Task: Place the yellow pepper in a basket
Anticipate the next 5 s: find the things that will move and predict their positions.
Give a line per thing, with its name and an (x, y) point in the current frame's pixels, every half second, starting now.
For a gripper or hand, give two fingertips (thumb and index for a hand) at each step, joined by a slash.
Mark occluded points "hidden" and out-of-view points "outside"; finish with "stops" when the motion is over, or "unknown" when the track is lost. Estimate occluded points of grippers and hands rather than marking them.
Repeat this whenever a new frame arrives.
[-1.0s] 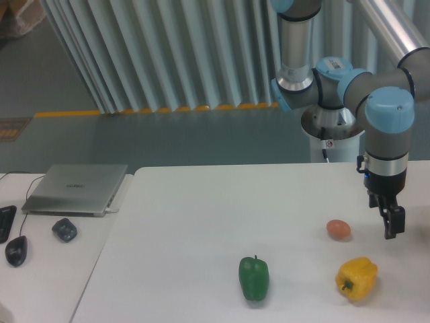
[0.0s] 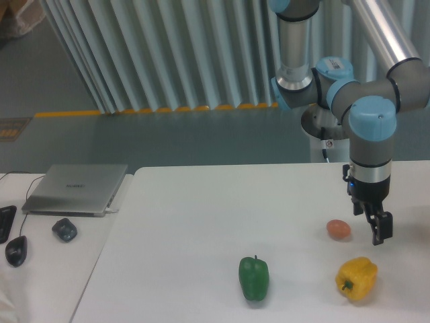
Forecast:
yellow bell pepper: (357, 279) (357, 279) (357, 279) (357, 279) (357, 279) (356, 278) (353, 277) (361, 264) (384, 246) hidden hidden
human hand: outside (1, 246)/(11, 236) (0, 248)/(7, 238) (0, 248)/(7, 238) (0, 248)/(7, 238) (0, 249)/(2, 239) stops
gripper: (377, 243)/(359, 216) (370, 243)/(344, 220) (372, 254)/(337, 237) (382, 269)/(344, 253) (381, 275)/(343, 258) (375, 279)/(339, 261) (364, 280)/(344, 269) (361, 269)/(350, 262) (385, 246)/(376, 239) outside/(426, 227) outside

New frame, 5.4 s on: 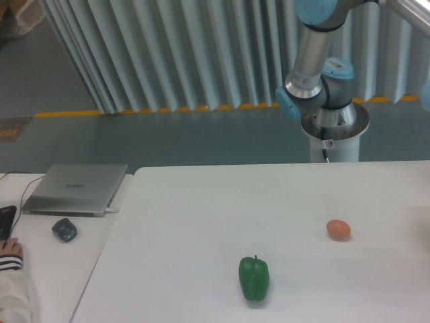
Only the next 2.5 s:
gripper: outside outside outside outside outside (419, 225)/(400, 196)

